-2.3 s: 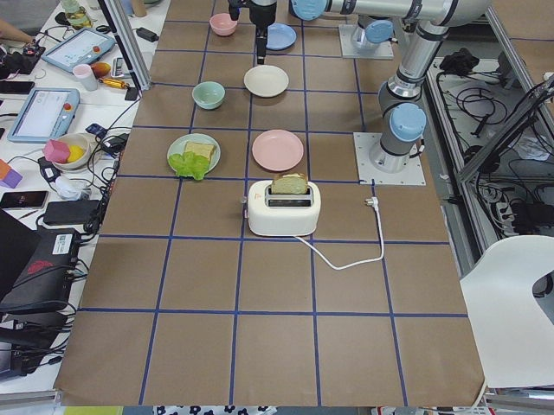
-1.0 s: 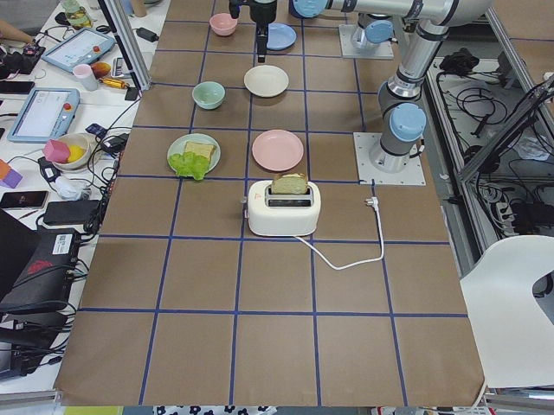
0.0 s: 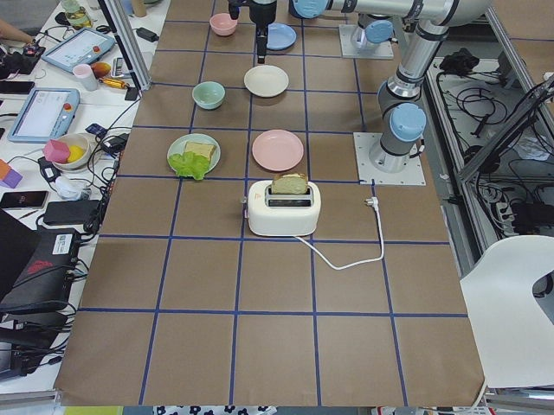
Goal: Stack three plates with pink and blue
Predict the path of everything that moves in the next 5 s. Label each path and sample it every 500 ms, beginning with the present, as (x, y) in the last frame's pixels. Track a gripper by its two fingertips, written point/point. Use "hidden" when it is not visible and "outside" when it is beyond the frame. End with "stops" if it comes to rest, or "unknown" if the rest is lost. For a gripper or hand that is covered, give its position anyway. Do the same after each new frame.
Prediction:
robot's left gripper: (261, 64)/(261, 46) (261, 64)/(261, 47) (261, 64)/(261, 47) (261, 65)/(262, 47) (263, 65)/(263, 47) (263, 65)/(263, 47) (267, 79)/(266, 62) (277, 114)/(277, 97) (279, 132)/(279, 117) (283, 136)/(282, 124) (283, 133)/(283, 132)
robot's right gripper: outside outside outside outside outside outside (268, 1)/outside (272, 13)/(270, 5) (272, 18)/(271, 12) (274, 22)/(273, 17) (275, 25)/(275, 22)

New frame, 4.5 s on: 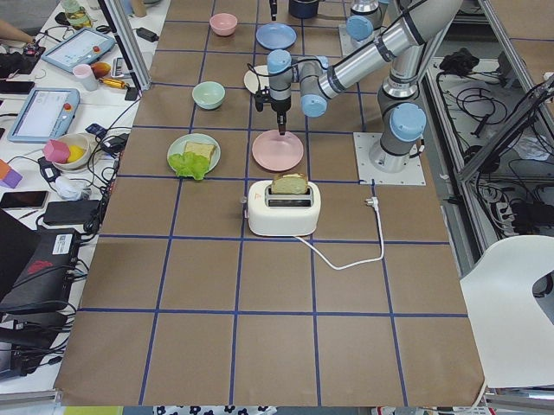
pink plate: (278, 150) (276, 146) (274, 143) (271, 117) (268, 86) (267, 81) stops
blue plate: (276, 36) (276, 36) (276, 36) (276, 36) (276, 36) (274, 35) (271, 33) (269, 31) (267, 29) (265, 27) (262, 28)
robot's left gripper: (283, 136)/(282, 124) (282, 133)/(282, 132) (276, 126)/(276, 125) (268, 101)/(268, 101) (268, 68)/(268, 67) (269, 56)/(269, 56) (272, 58)/(272, 58) (270, 60)/(270, 58) (260, 57)/(259, 45) (250, 63)/(247, 48) (259, 62)/(258, 46)
robot's right gripper: (274, 22)/(273, 17) (275, 25)/(275, 22) (275, 26)/(275, 23) (275, 28)/(275, 25) (275, 29)/(275, 27) (274, 27)/(274, 26) (271, 22)/(270, 22) (269, 19)/(269, 18) (267, 16)/(267, 16) stops

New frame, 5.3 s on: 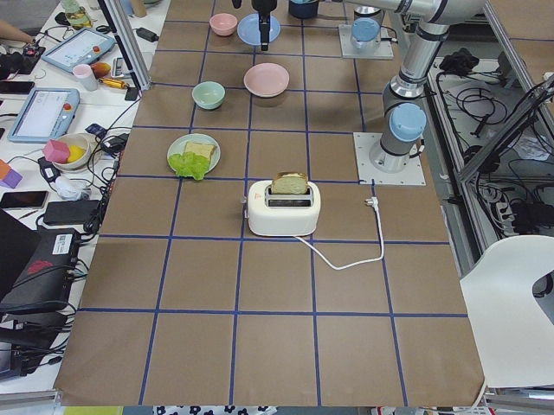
blue plate: (259, 29) (259, 40) (260, 50) (261, 59) (262, 66) (264, 70) (265, 72) (266, 74) stops
robot's right gripper: (262, 18)/(262, 18) (261, 25)/(261, 24) (263, 36)/(263, 36) (267, 46)/(267, 46) (268, 55)/(268, 54) (269, 61)/(269, 61) stops

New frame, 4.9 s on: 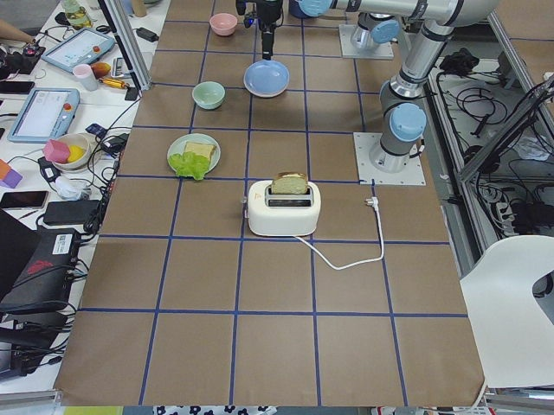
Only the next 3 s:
robot's right gripper: (268, 62)/(270, 58) (260, 56)/(264, 49) (253, 41)/(256, 33) (249, 16)/(250, 7) outside outside outside

